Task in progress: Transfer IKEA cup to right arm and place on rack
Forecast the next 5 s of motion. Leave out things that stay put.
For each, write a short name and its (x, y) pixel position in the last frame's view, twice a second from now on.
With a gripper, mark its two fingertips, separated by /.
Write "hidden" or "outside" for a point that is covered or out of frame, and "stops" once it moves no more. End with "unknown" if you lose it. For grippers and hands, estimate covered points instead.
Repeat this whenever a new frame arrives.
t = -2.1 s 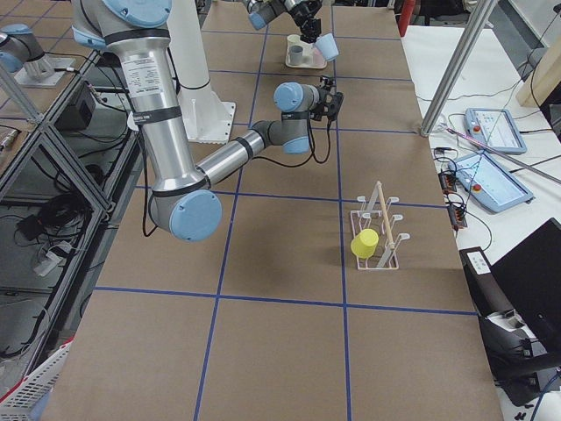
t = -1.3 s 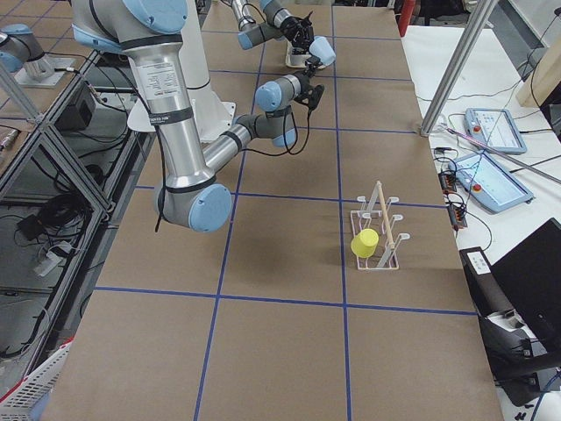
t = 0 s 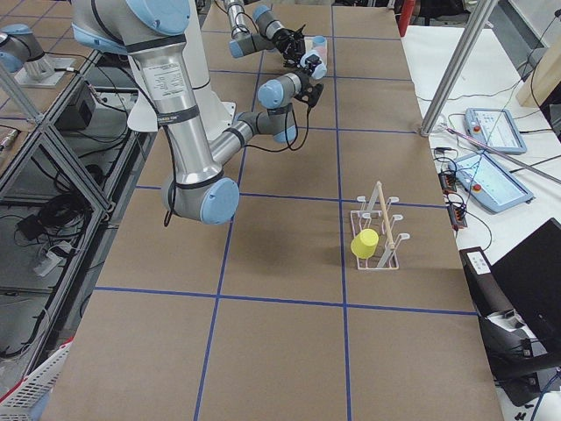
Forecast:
light blue cup: (314, 66) (312, 68) (310, 70) (309, 71) (314, 77) (327, 91) (341, 105) (352, 121) (355, 140) (357, 159) (357, 173)
robot's left gripper: (306, 68)/(307, 68) (301, 72)/(302, 71) (302, 74)/(302, 73) (302, 75)/(302, 75) (299, 78)/(305, 69) (296, 79)/(305, 60) (296, 77)/(303, 60) (303, 77)/(310, 63) (313, 72)/(322, 63) (322, 56)/(332, 50) (316, 39)/(323, 41)
robot's right gripper: (319, 62)/(311, 83) (320, 64)/(311, 85) (319, 63)/(310, 84) (319, 64)/(310, 83) (320, 67)/(313, 83) (331, 68)/(324, 84) (348, 83)/(344, 101) (357, 116)/(356, 135) (359, 149)/(360, 168) (366, 143)/(367, 162) (366, 160)/(370, 178)

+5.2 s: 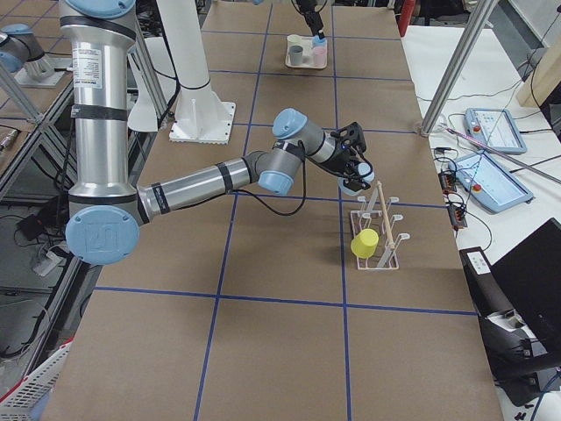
light blue cup: (357, 179) (361, 187) (366, 195) (370, 202) (373, 205) (372, 213) (367, 219) (362, 224) stops
robot's left gripper: (316, 35)/(322, 39) (316, 31)/(321, 36) (316, 31)/(321, 36) (316, 32)/(321, 37) (316, 32)/(322, 37) (316, 32)/(321, 38) (316, 32)/(321, 38) (316, 31)/(322, 37) (322, 14)/(326, 22) (324, 8)/(324, 17) (323, 16)/(323, 24)
robot's right gripper: (364, 169)/(368, 186) (372, 180)/(377, 196) (376, 188)/(380, 204) (378, 193)/(382, 209) (381, 196)/(385, 212) (381, 204)/(385, 219) (380, 201)/(386, 222) (378, 192)/(385, 212) (370, 160)/(378, 182) (361, 126)/(365, 150) (352, 97)/(351, 122)

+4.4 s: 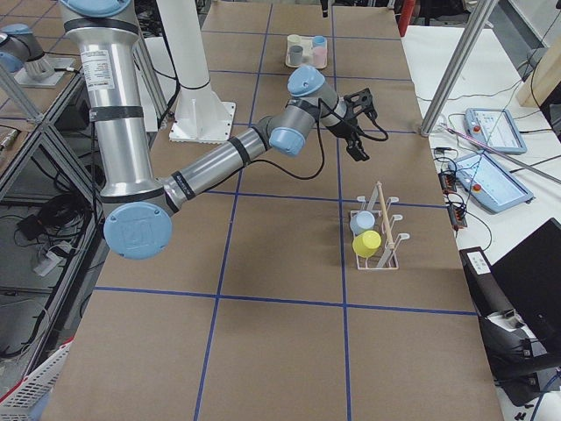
light blue cup: (319, 46) (319, 46) (319, 46) (319, 46) (319, 46) (319, 46) (319, 46) (319, 46) (320, 45) (323, 36) (327, 27)
robot's left gripper: (324, 8)/(325, 17) (323, 12)/(322, 21) (324, 22)/(323, 30) (323, 27)/(322, 35) (322, 29)/(321, 37) (321, 31)/(321, 38) (321, 33)/(321, 38) (320, 34)/(320, 39) (320, 37)/(320, 40) (319, 38)/(319, 38) (326, 22)/(326, 22)
robot's right gripper: (362, 137)/(367, 160) (355, 103)/(355, 128) (346, 87)/(344, 112) (341, 81)/(338, 106) stops

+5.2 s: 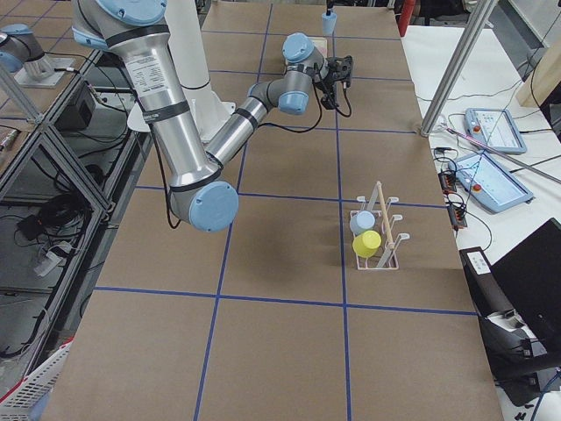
light blue cup: (329, 24) (336, 17) (341, 20) (336, 41) (336, 47) (336, 46) (329, 52) (322, 57) (317, 61) stops
robot's left gripper: (328, 14)/(328, 15) outside (338, 12)/(338, 12) (332, 38)/(332, 38) (327, 50)/(327, 50) (326, 48)/(326, 47) (311, 58)/(312, 57) (306, 61)/(306, 61) (305, 63)/(305, 63) (303, 65)/(303, 65) (301, 67)/(301, 67)
robot's right gripper: (340, 81)/(337, 105) (339, 78)/(336, 103) (340, 70)/(334, 96) (341, 64)/(333, 89) (338, 54)/(329, 79) (329, 49)/(321, 73) (326, 48)/(318, 72) (325, 51)/(316, 74) (322, 53)/(314, 76) stops

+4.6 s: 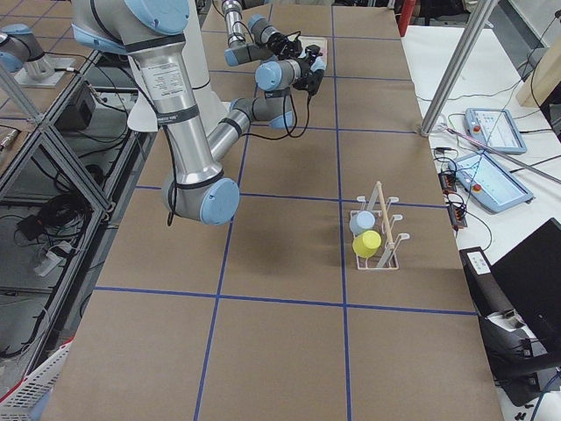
light blue cup: (315, 64) (314, 65) (313, 67) (312, 68) (314, 68) (327, 77) (351, 93) (371, 106) (380, 124) (373, 145) (366, 166)
robot's left gripper: (303, 66)/(303, 66) (300, 67)/(300, 67) (299, 70)/(299, 70) (300, 71)/(301, 71) (297, 78)/(303, 66) (293, 77)/(304, 57) (293, 70)/(301, 51) (300, 61)/(307, 46) (317, 44)/(326, 34) (321, 31)/(329, 27) (320, 31)/(328, 28)
robot's right gripper: (320, 55)/(312, 77) (321, 57)/(312, 79) (321, 57)/(312, 80) (321, 57)/(312, 79) (321, 61)/(315, 77) (330, 63)/(324, 80) (357, 84)/(352, 102) (380, 100)/(376, 119) (390, 121)/(387, 138) (380, 151)/(379, 164) (376, 162)/(375, 175)

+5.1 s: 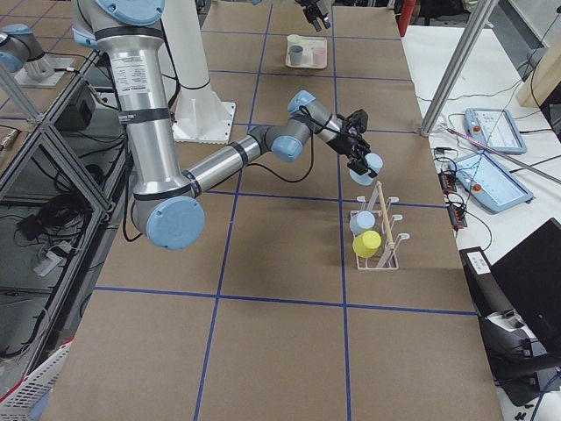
light blue cup: (366, 168) (367, 175) (368, 182) (367, 189) (364, 196) (361, 201) stops
robot's left gripper: (320, 31)/(328, 28) (320, 31)/(328, 28) (319, 32)/(327, 29) (319, 32)/(327, 29) (319, 32)/(327, 29) (318, 32)/(327, 29) (319, 29)/(327, 27) (321, 14)/(328, 16) (306, 9)/(307, 16) (299, 12)/(299, 20) (301, 21)/(302, 28)
robot's right gripper: (376, 163)/(375, 176) (378, 170)/(377, 182) (379, 178)/(378, 189) (379, 183)/(378, 195) (379, 190)/(378, 202) (378, 181)/(377, 198) (375, 164)/(376, 182) (364, 139)/(365, 158) (345, 114)/(343, 136) (328, 89)/(323, 112) (323, 77)/(317, 101)

